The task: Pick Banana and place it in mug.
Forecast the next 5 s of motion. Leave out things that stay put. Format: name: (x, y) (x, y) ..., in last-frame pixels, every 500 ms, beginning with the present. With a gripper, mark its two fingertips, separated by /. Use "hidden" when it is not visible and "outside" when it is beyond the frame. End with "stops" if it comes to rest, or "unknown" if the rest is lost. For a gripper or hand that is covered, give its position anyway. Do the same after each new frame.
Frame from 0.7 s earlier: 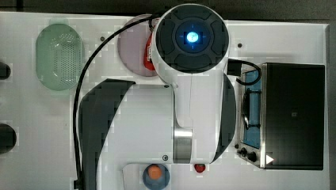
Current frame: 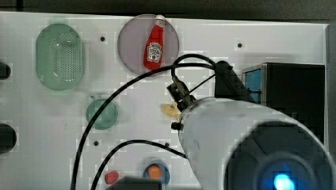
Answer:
peeled yellow banana: (175, 112) (175, 112) hidden hidden (175, 112) hidden (180, 113) (186, 110) hidden (101, 112) (102, 112)
gripper: (204, 132)/(181, 97) (194, 121)/(178, 98) (184, 125)/(170, 106) (185, 119)/(171, 102) (181, 123)/(171, 110) (176, 115)/(171, 109) (183, 125)/(177, 116) (194, 111)/(186, 100) (133, 120)/(125, 110) (90, 129)/(83, 120) (95, 128)/(90, 119)

